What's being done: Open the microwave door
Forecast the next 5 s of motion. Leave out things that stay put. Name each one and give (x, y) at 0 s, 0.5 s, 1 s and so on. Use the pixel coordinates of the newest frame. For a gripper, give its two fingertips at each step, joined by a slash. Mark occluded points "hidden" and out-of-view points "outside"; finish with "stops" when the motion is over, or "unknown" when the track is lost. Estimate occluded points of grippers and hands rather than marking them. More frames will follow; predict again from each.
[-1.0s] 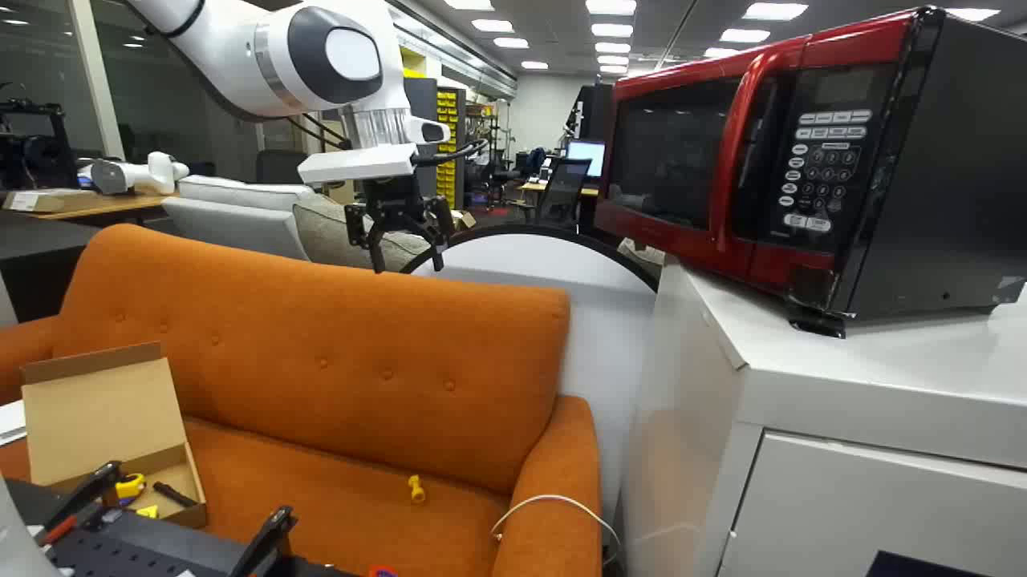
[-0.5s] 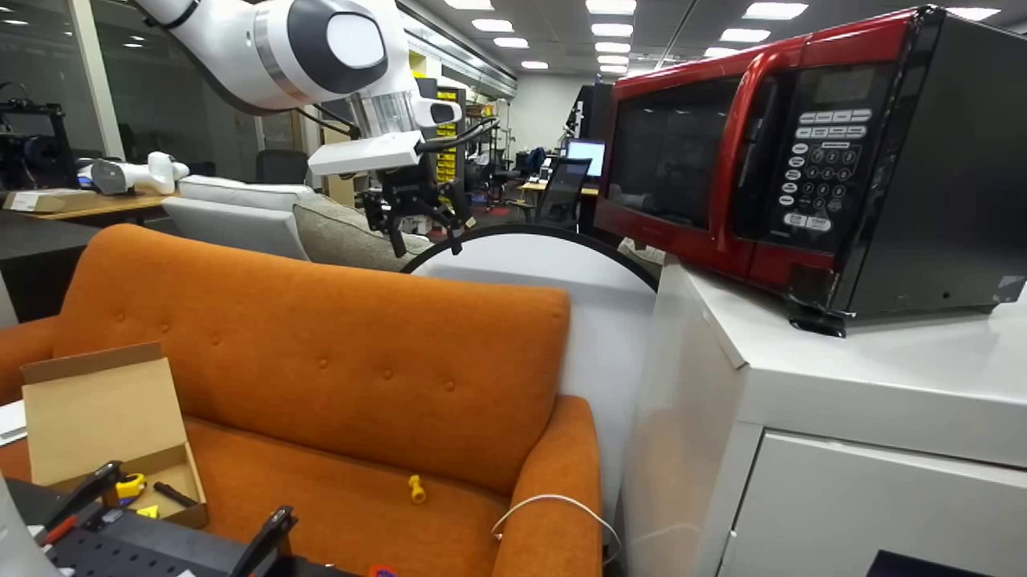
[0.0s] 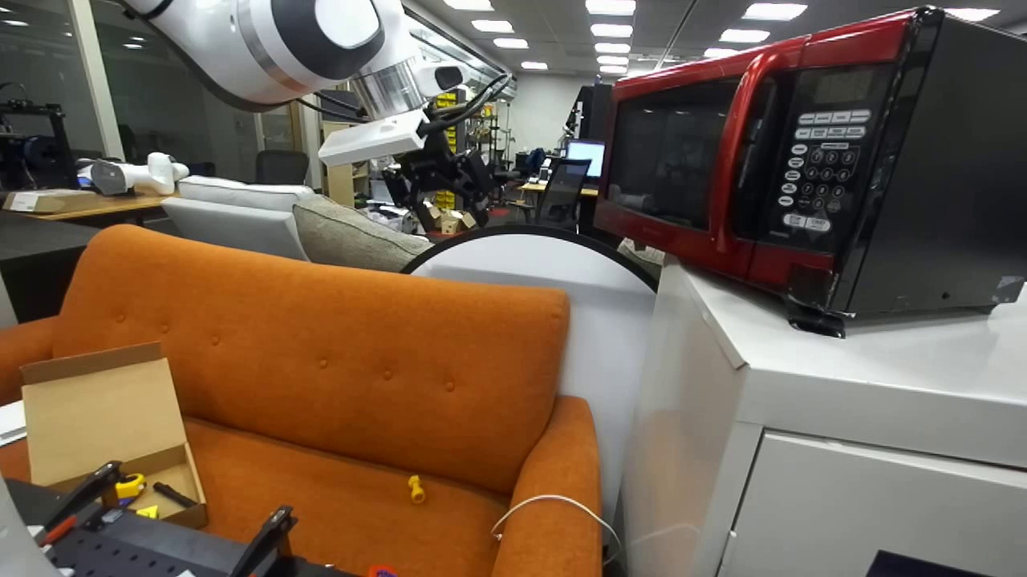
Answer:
black robot gripper: (430, 229)/(483, 223) (487, 203)/(537, 186) (544, 178)/(591, 150) (591, 159)/(636, 123) (604, 166)/(647, 137) (626, 176)/(666, 153) (667, 190)/(702, 174) (701, 184)/(733, 182) (722, 173)/(749, 178) (733, 171)/(746, 176) (739, 172)/(744, 177)

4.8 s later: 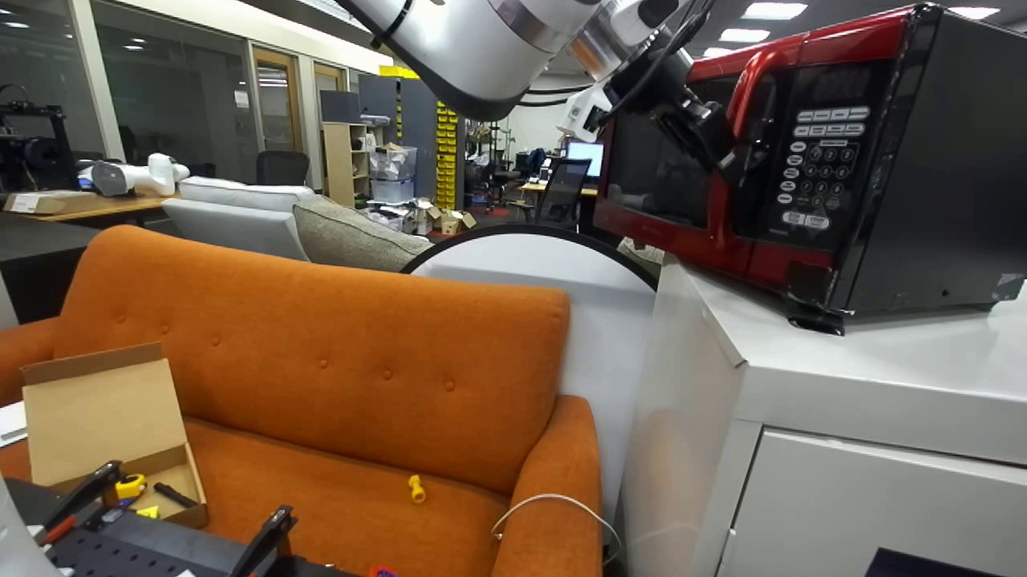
red microwave door: (690, 160) (689, 160) (677, 157) (655, 153) (602, 147) (585, 145) stops
black robot gripper: (738, 171)/(743, 176) (737, 173)/(742, 178) (701, 169)/(706, 172) (652, 170)/(657, 173) (576, 174)/(579, 179) (549, 175)/(552, 180) (536, 176)/(539, 181) (541, 171)/(536, 182) (547, 166)/(533, 187) stops

